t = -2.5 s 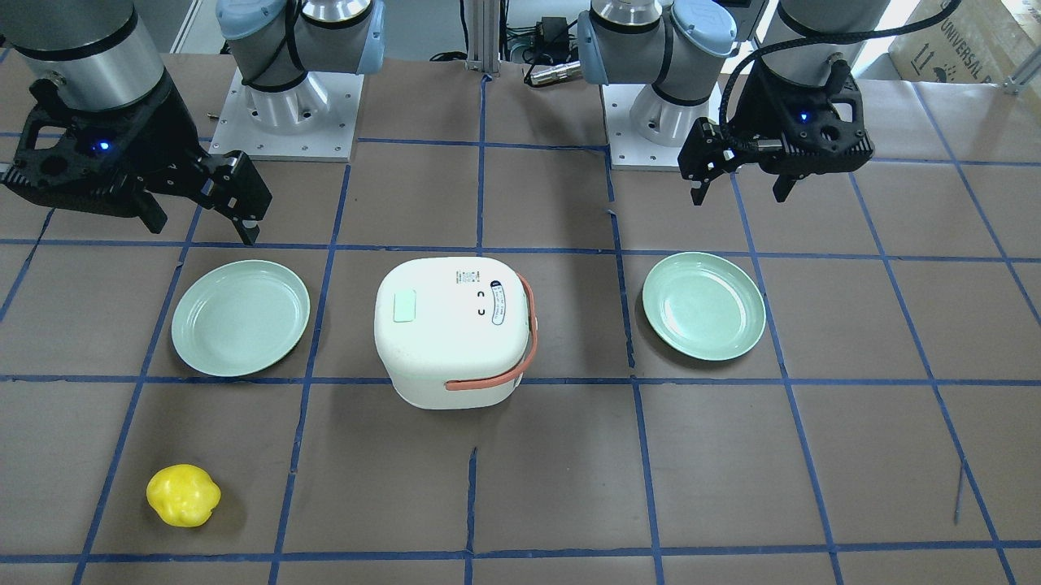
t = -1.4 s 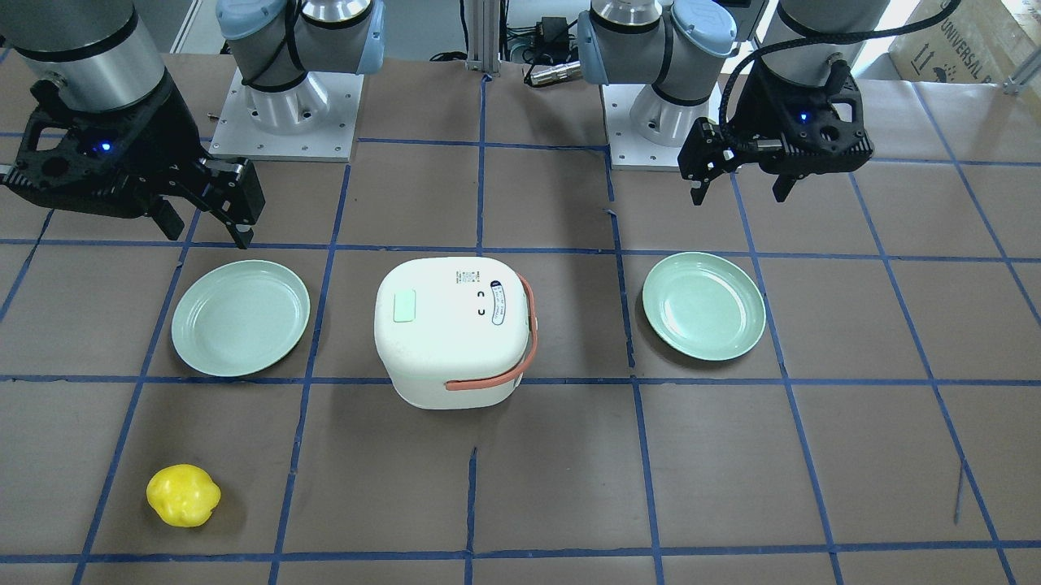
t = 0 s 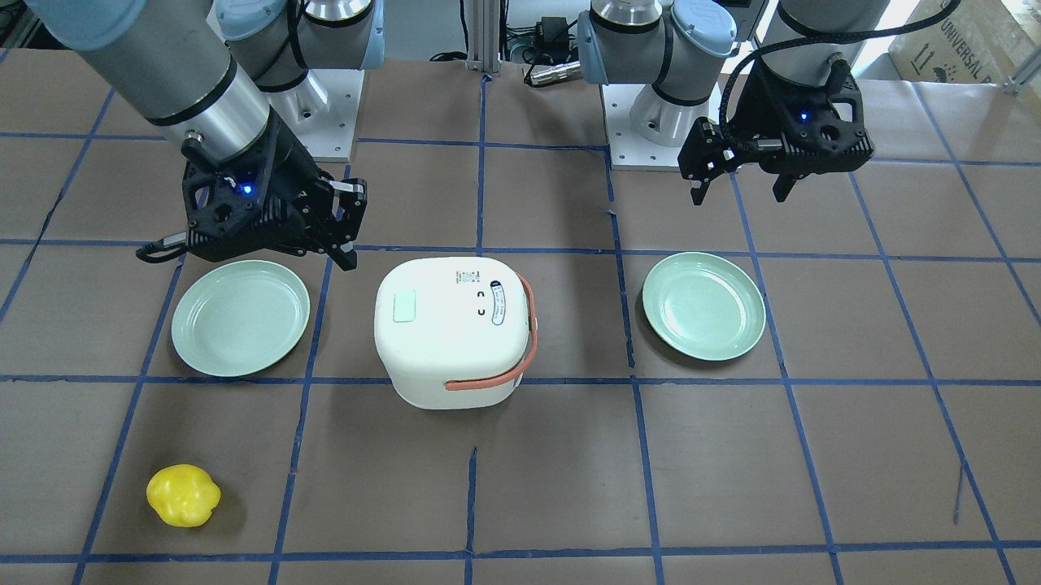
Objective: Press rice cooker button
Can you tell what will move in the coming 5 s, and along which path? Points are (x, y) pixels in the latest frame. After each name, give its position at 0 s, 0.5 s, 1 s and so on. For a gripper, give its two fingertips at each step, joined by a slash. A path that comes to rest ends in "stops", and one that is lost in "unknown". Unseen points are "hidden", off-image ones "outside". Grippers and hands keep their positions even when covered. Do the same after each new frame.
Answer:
robot's right gripper: (350, 265)/(350, 265) (368, 293)/(368, 293) (390, 301)/(390, 301) (401, 303)/(401, 303) (402, 300)/(402, 300) (403, 295)/(403, 295) (404, 296)/(404, 296) (406, 299)/(406, 299) stops

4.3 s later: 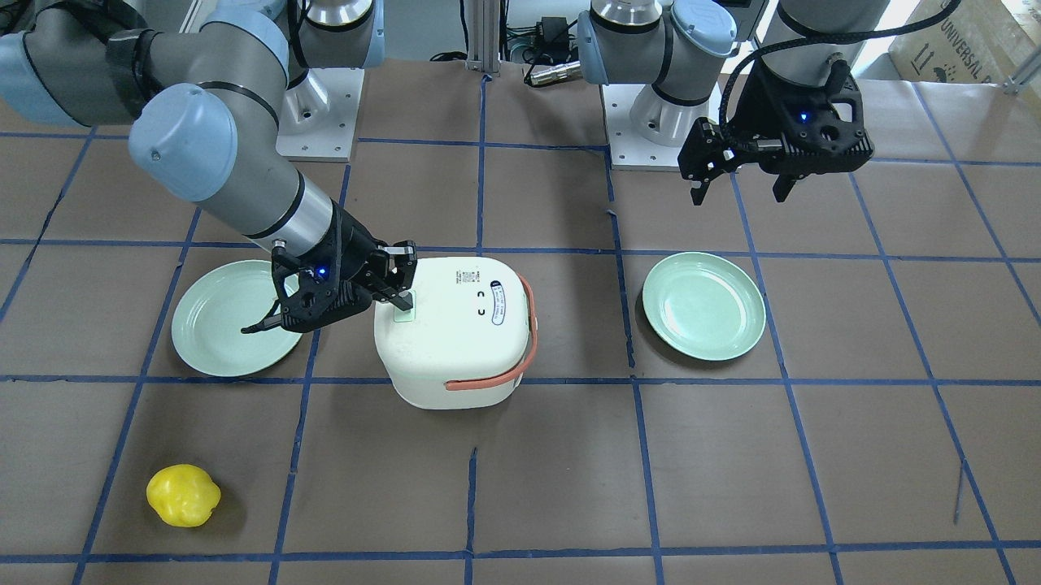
robot's right gripper: (406, 304)/(406, 304) (405, 305)/(405, 305) (406, 307)/(406, 307) (404, 307)/(404, 307) (408, 296)/(390, 303) (387, 265)/(312, 287) (345, 231)/(258, 248) (316, 217)/(221, 231) (280, 210)/(184, 226) (293, 223)/(204, 236) (297, 228)/(214, 236)

